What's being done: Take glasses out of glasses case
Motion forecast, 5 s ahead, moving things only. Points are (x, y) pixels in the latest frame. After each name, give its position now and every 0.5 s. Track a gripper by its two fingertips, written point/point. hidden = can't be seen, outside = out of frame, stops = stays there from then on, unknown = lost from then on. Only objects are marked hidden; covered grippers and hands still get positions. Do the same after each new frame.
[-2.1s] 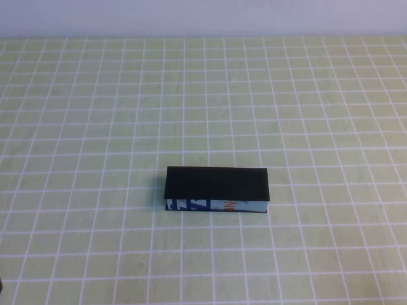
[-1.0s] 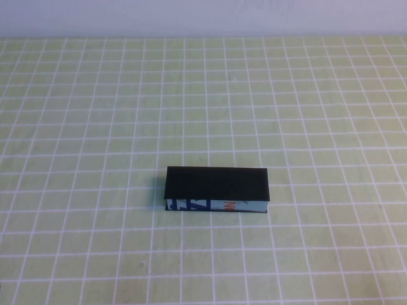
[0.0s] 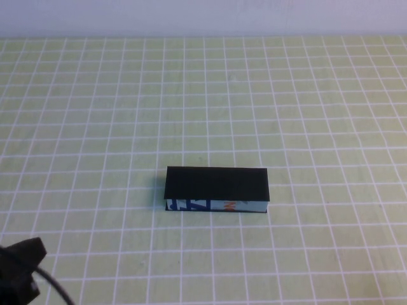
robot's left gripper: (34, 248)/(34, 248) (90, 176)/(90, 176) (143, 131)/(143, 131) (180, 151)/(180, 151) (184, 163)/(184, 163) (174, 164)/(174, 164) stops
robot's right gripper: outside outside outside outside outside outside (329, 183)/(329, 183) (224, 210)/(226, 206) (214, 206)/(217, 187) (213, 209)/(216, 192) (210, 201)/(212, 186)

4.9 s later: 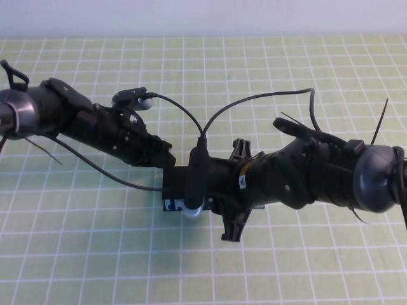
black glasses case with printed side: (214, 187) (214, 187) (214, 187) (216, 186) (220, 189) (222, 192) (223, 192) (224, 192) (224, 190) (226, 186) (227, 184)
robot's left gripper: (174, 165)/(174, 165) (174, 165)/(174, 165) (174, 165)/(174, 165) (173, 165)/(173, 165) (162, 136)/(162, 136) (172, 162)/(172, 162) (183, 180)/(183, 180) (186, 185)/(186, 185) stops
robot's right gripper: (211, 204)/(213, 189) (212, 201)/(214, 185) (214, 206)/(215, 187) (215, 194)/(215, 189) (219, 178)/(219, 176) (224, 168)/(224, 167) (223, 167)/(224, 166) (219, 164)/(224, 157) (222, 217)/(222, 217) (247, 165)/(247, 165) (244, 163)/(244, 163)

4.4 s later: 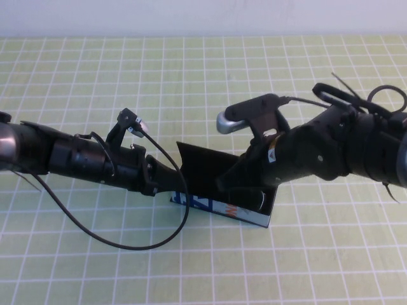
black-framed glasses: (225, 194) (225, 195) (225, 196) (225, 196) (225, 196) (225, 196) (225, 196) (225, 196) (225, 196) (225, 196) (230, 180)
robot's left gripper: (187, 185)/(187, 185) (187, 185)/(187, 185) (188, 183)/(188, 183) (184, 158)/(184, 158) (183, 161)/(183, 161) (183, 162)/(183, 162) (182, 161)/(182, 161) (182, 162)/(182, 162) (183, 163)/(183, 163) stops
robot's right gripper: (240, 176)/(240, 176) (244, 162)/(244, 162) (244, 167)/(244, 167) (224, 188)/(225, 187) (214, 205)/(221, 190) (215, 196)/(221, 181) (212, 192)/(218, 177) (214, 196)/(220, 181) (217, 202)/(223, 188) (220, 198)/(223, 191) (224, 182)/(225, 181)

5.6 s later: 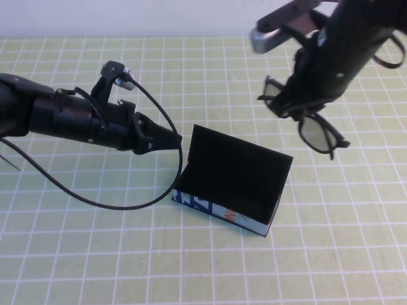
black-framed glasses: (303, 119) (344, 201) (338, 240) (335, 240) stops
robot's left gripper: (180, 142)/(180, 142) (174, 136)/(174, 136) (174, 136)/(174, 136) (175, 129)/(175, 129) (130, 79)/(130, 79) (14, 174)/(14, 174) outside stops
robot's right gripper: (293, 113)/(294, 111) (340, 184)/(342, 184) (333, 224)/(339, 224) (333, 206)/(350, 209) outside outside outside outside outside outside outside

